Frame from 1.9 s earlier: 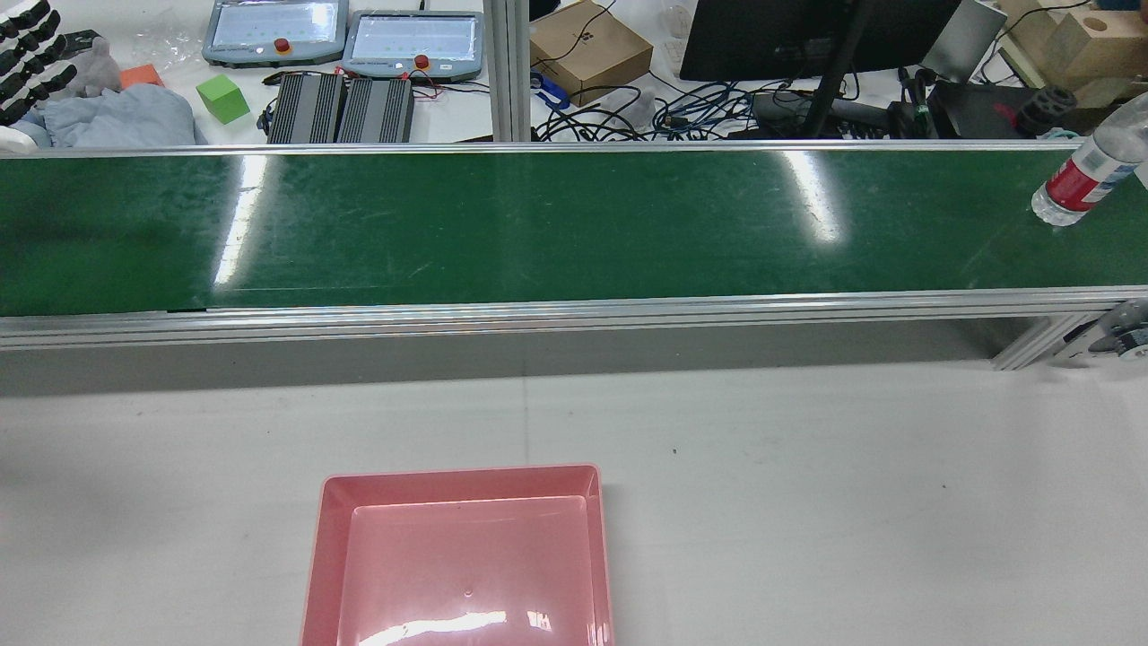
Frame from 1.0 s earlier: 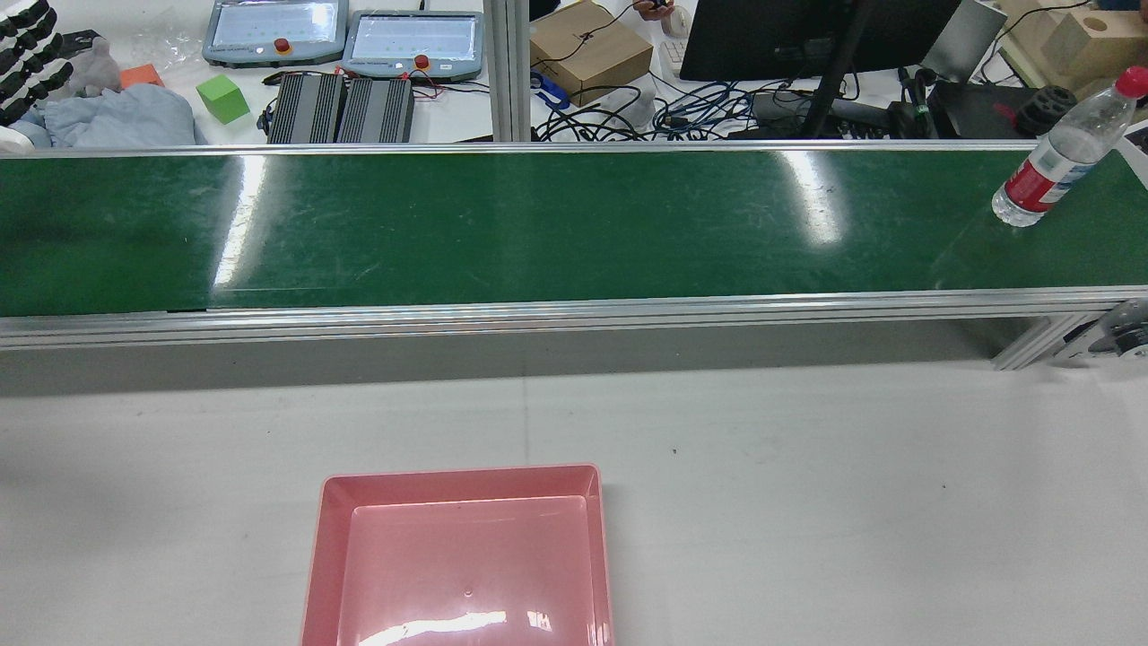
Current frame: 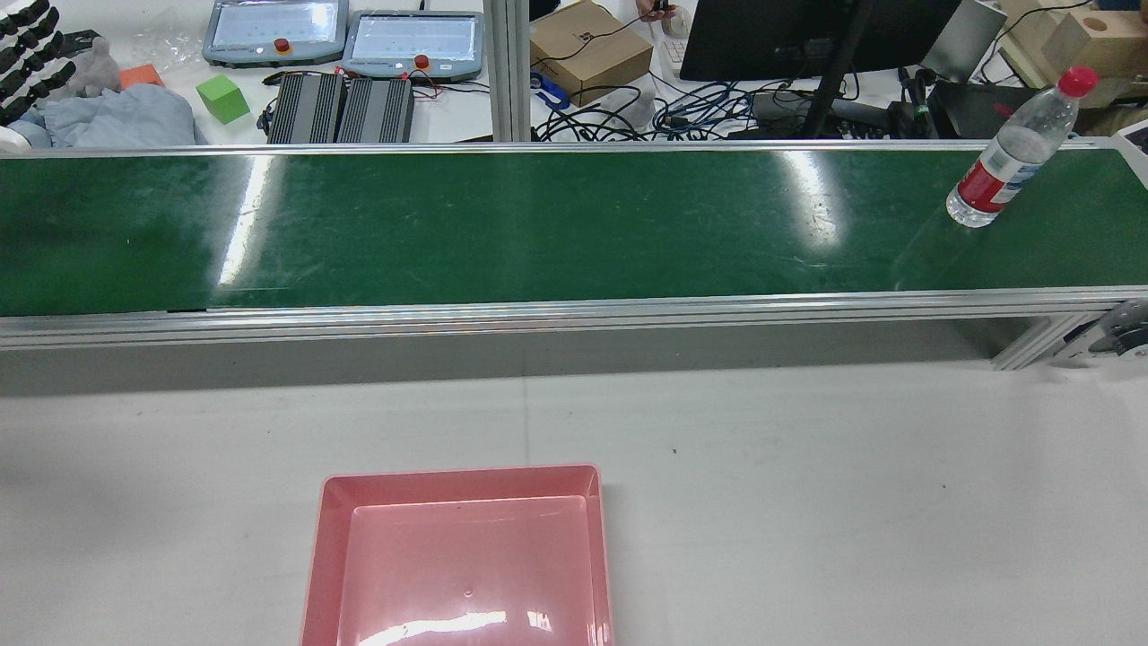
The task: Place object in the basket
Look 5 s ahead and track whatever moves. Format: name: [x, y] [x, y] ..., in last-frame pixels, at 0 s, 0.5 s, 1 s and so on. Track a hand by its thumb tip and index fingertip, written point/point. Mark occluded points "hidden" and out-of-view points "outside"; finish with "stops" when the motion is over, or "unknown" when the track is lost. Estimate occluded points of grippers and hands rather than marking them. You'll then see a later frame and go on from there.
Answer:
clear plastic bottle with red cap: [1015, 153] [1012, 153] [964, 153] [941, 153] [918, 153] [892, 153] [870, 153] [844, 153] [823, 153] [792, 153] [767, 153]
five-fingered robot hand: [31, 145]/[48, 2] [31, 145]/[49, 2] [49, 140]/[65, 0] [60, 141]/[78, 1] [71, 143]/[91, 1] [91, 144]/[109, 5] [97, 151]/[117, 12] [109, 161]/[130, 23] [106, 165]/[127, 23] stops

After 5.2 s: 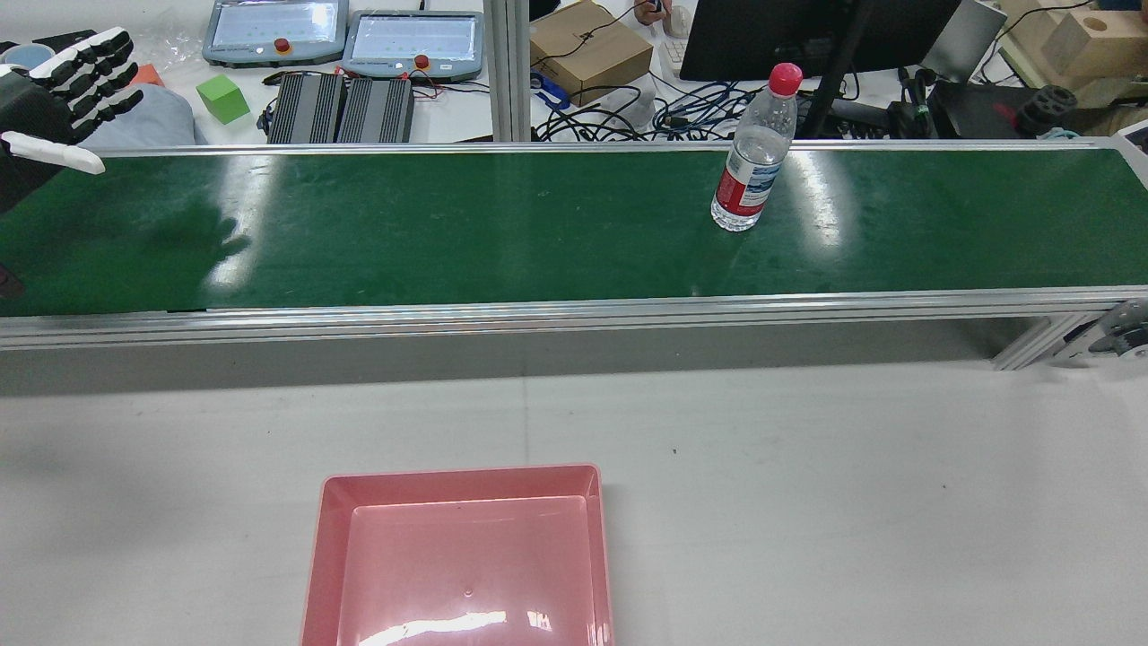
clear plastic bottle with red cap: [757, 153] [719, 153] [701, 153] [672, 153] [654, 153] [620, 153] [590, 153] [568, 153] [543, 153] [516, 153] [482, 153]
five-fingered robot hand: [104, 169]/[127, 32] [104, 169]/[127, 34] [104, 169]/[127, 32] [104, 169]/[126, 33] [115, 176]/[135, 45] [132, 182]/[153, 54] [140, 178]/[158, 45] [143, 174]/[160, 38] [153, 179]/[170, 43] [162, 179]/[177, 43] [172, 168]/[177, 30]

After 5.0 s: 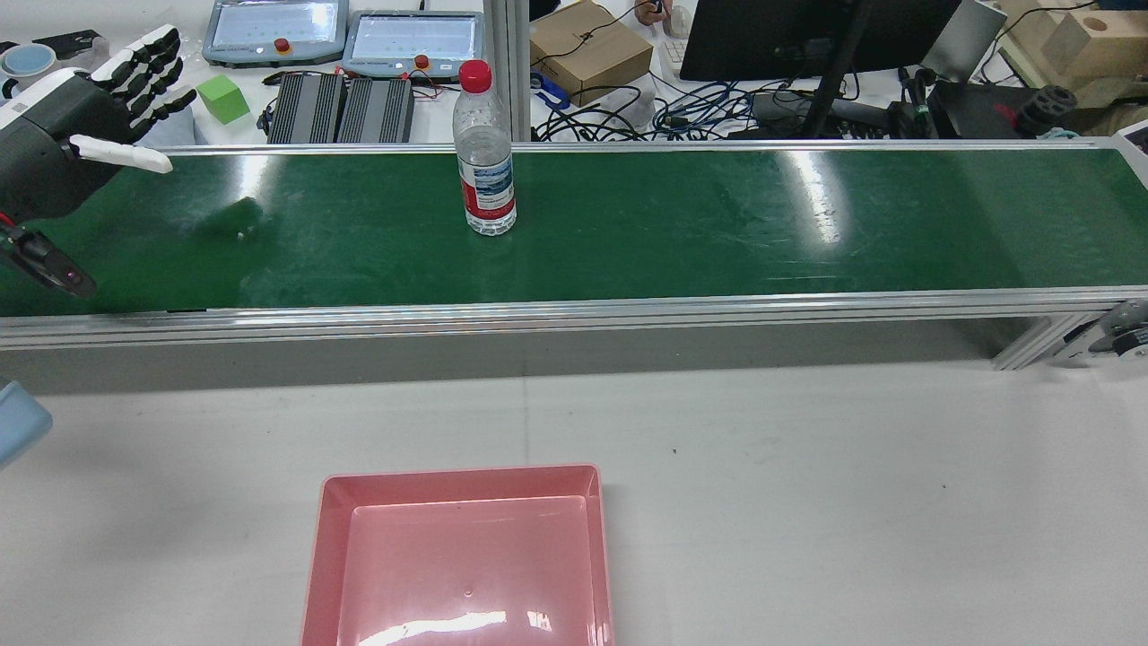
clear plastic bottle with red cap: [484, 153] [445, 153] [419, 153] [393, 153] [358, 153] [327, 153] [306, 153] [270, 153] [233, 153] [221, 154] [279, 196]
five-fingered robot hand: [170, 167]/[176, 29] [191, 187]/[194, 41] [205, 192]/[204, 48] [222, 199]/[226, 57] [246, 209]/[260, 69] [247, 205]/[263, 67] [244, 196]/[258, 60] [247, 181]/[258, 51] [271, 163]/[276, 65] [253, 165]/[244, 100] [313, 210]/[315, 142]

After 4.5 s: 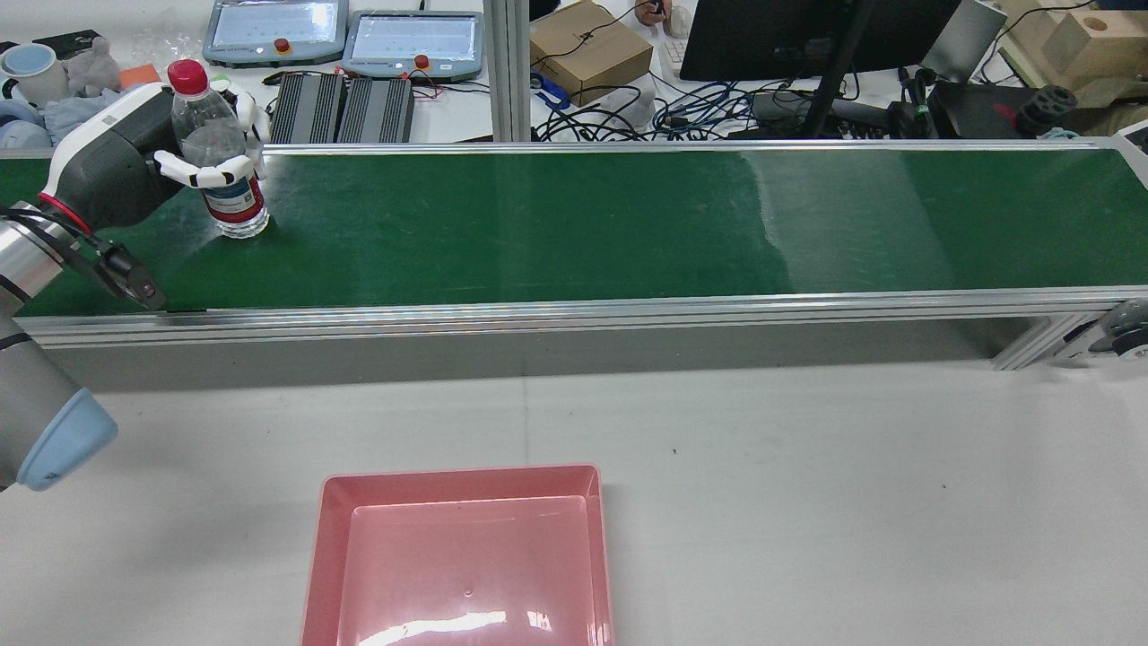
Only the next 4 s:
clear plastic bottle with red cap: [219, 153] [277, 195] [336, 238] [394, 282] [435, 337] [423, 375] [399, 458] [401, 510] [402, 513]
five-fingered robot hand: [251, 163]/[242, 99] [311, 209]/[313, 141] [371, 255]/[384, 183] [429, 302]/[453, 226] [467, 366]/[498, 283] [428, 410]/[493, 305] [327, 440]/[506, 305] [320, 423]/[528, 319] [333, 436]/[541, 324]

